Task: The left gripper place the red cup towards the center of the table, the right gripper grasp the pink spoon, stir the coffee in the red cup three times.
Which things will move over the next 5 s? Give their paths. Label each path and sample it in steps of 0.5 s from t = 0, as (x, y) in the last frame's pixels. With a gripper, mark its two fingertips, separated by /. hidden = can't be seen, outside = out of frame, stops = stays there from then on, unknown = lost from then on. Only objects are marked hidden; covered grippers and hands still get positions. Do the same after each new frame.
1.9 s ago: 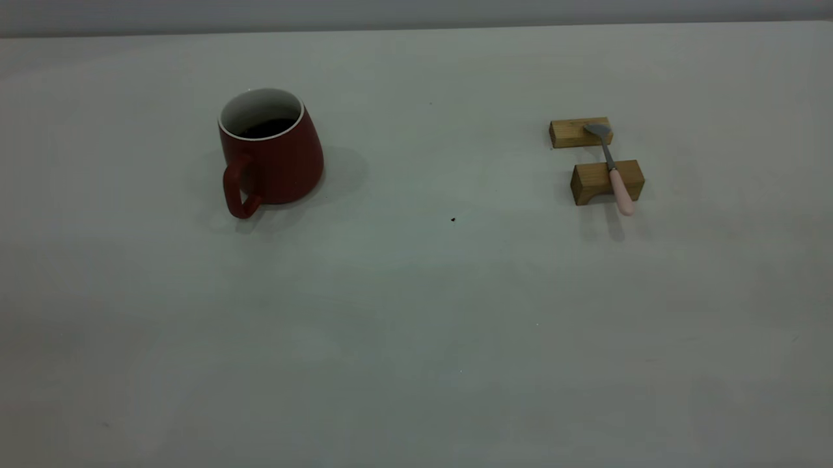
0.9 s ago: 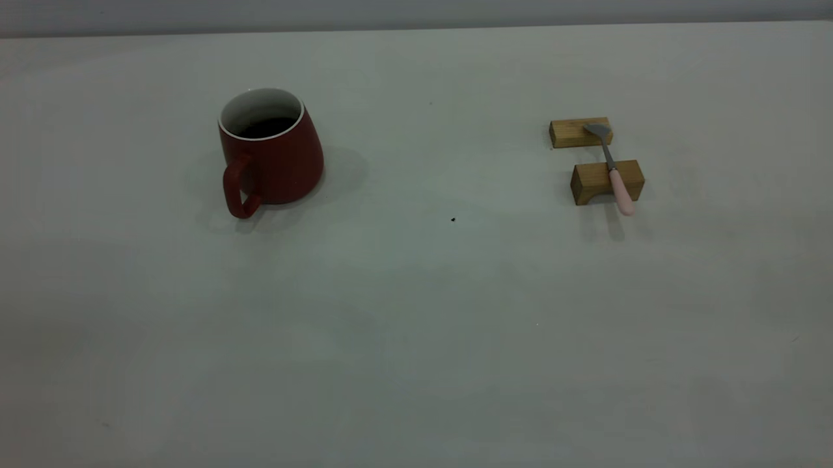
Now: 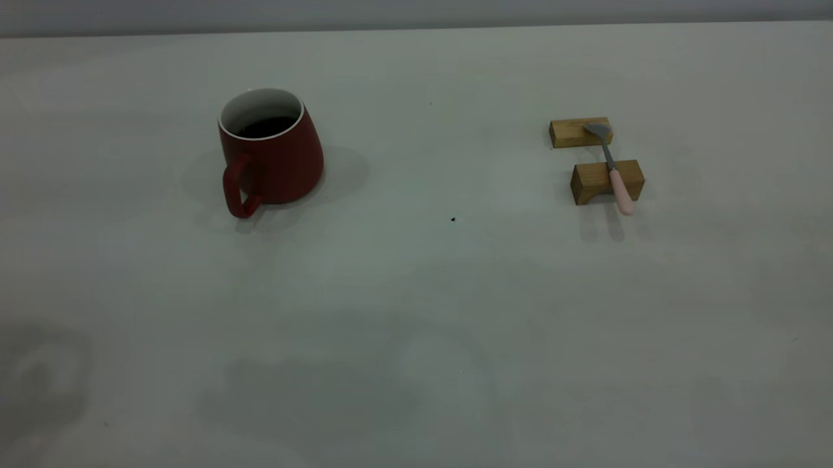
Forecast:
red cup: (271, 151) (271, 151) (271, 151) (282, 149) (359, 149) (409, 149) stops
robot's left gripper: outside outside/(14, 94) (131, 118)/(137, 144) (224, 134)/(223, 161) (316, 132)/(318, 160) (334, 125)/(338, 153) outside outside outside outside outside

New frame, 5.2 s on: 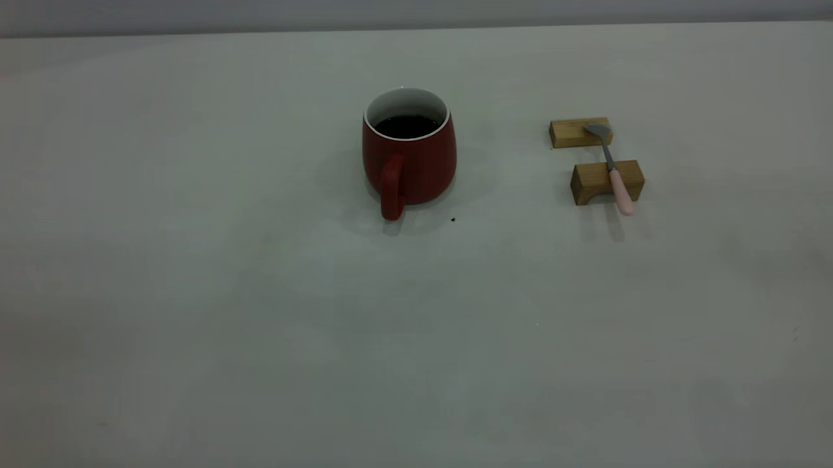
pink-handled spoon: (612, 169) (612, 169) (612, 169) (612, 169) (612, 169) (613, 169) (610, 148) (555, 79) (424, 64) (377, 58) (393, 75)
robot's right gripper: outside outside (677, 82)/(738, 99) (605, 146)/(658, 153) (594, 176)/(645, 177) (593, 220)/(642, 221) (613, 215)/(623, 215) (524, 120)/(535, 128) (320, 25)/(325, 41) outside/(313, 5) (351, 51)/(350, 61)

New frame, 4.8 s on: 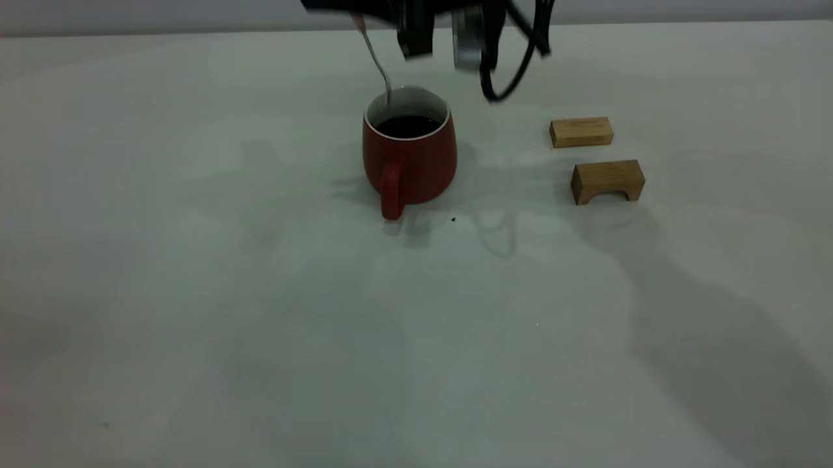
pink-handled spoon: (374, 56) (415, 96) (394, 97) (418, 102) (423, 108) (400, 112) (394, 103) (415, 97) (418, 107) (408, 130) (402, 142)
robot's right gripper: outside (371, 61)/(370, 71) (349, 59)/(349, 69) (365, 69)/(364, 78) (350, 52)/(349, 62) (345, 92)/(344, 102) (361, 58)/(361, 68) (375, 45)/(374, 60) (366, 5)/(374, 56) outside/(371, 6) outside

